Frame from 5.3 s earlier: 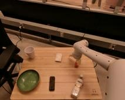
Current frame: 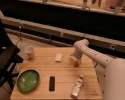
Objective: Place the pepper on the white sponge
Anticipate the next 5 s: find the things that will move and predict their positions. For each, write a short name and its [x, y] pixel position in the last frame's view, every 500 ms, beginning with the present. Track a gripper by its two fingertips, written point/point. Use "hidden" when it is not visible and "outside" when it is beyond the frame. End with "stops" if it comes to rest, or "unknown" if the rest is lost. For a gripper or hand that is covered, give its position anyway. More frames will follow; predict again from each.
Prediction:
small red pepper: [77, 64] [76, 63] [75, 63] [74, 62] [73, 61] [72, 61] [71, 60] [71, 59] [70, 58] [69, 58] [68, 57]
robot's right gripper: [79, 65]/[71, 57] [79, 65]/[71, 57] [78, 66]/[71, 58] [77, 65]/[72, 60] [75, 62]/[74, 62] [74, 63]/[74, 63] [73, 62]/[72, 61] [72, 61]/[72, 60] [71, 60]/[70, 59] [69, 59]/[69, 58] [68, 58]/[67, 58]

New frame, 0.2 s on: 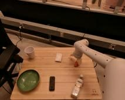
small red pepper: [77, 64] [76, 63] [75, 62] [74, 62] [73, 61] [72, 60] [71, 60] [70, 59] [69, 58] [68, 57] [68, 57]
robot's right gripper: [79, 65]/[71, 57] [79, 65]/[71, 58] [78, 66]/[71, 59] [76, 64]/[73, 61] [75, 62]/[74, 62] [74, 62]/[73, 62] [73, 61]/[72, 61] [72, 61]/[71, 60] [70, 59]/[70, 59] [69, 58]/[68, 58] [68, 58]/[67, 57]

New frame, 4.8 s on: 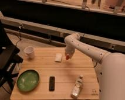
small red pepper: [68, 57] [67, 57] [67, 56] [66, 56] [65, 56] [65, 56] [64, 55] [64, 55] [63, 55] [62, 55] [62, 54]
robot's right gripper: [68, 58]/[67, 58] [66, 57]/[65, 57] [66, 56]/[65, 56] [65, 56]/[64, 56] [64, 56]/[64, 55] [63, 56]/[63, 55] [63, 55]/[62, 55] [62, 55]/[62, 55] stops

